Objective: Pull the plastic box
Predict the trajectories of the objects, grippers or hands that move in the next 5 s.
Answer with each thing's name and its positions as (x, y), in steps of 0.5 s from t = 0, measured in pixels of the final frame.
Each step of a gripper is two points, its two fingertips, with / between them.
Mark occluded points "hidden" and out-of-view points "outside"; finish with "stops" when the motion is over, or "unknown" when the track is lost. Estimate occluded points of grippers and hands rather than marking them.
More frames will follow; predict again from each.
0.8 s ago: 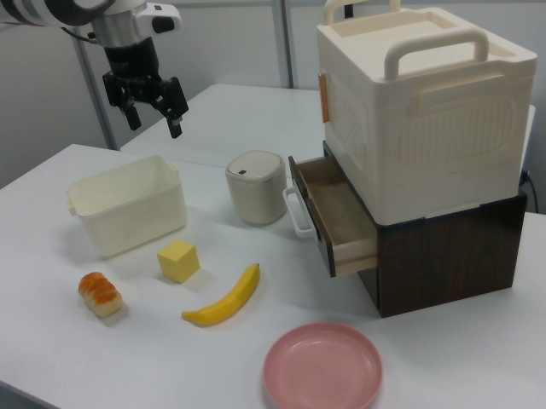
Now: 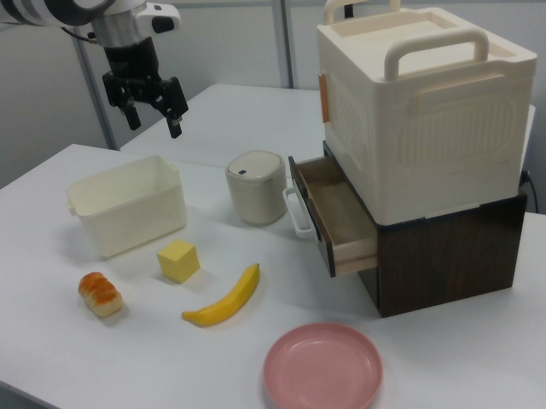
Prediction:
white plastic box: (129, 205) (129, 205) (129, 205) (129, 205) (129, 205) (129, 205) (129, 205) (129, 206) (130, 207) (136, 213) (142, 218)
black robot gripper: (136, 128)/(177, 136) (135, 132)/(181, 135) (129, 137)/(178, 134) (105, 144)/(151, 134) (94, 157)/(138, 142) (101, 175)/(142, 159) (107, 193)/(146, 176) (112, 202)/(151, 186) (118, 207)/(157, 191) (126, 213)/(166, 196) (133, 218)/(173, 201)

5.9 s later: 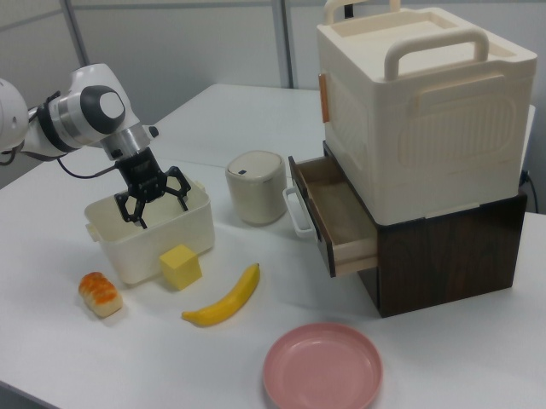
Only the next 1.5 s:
black robot gripper: (145, 228)/(186, 210) (143, 202)/(181, 192) (141, 176)/(176, 173) (139, 158)/(172, 161)

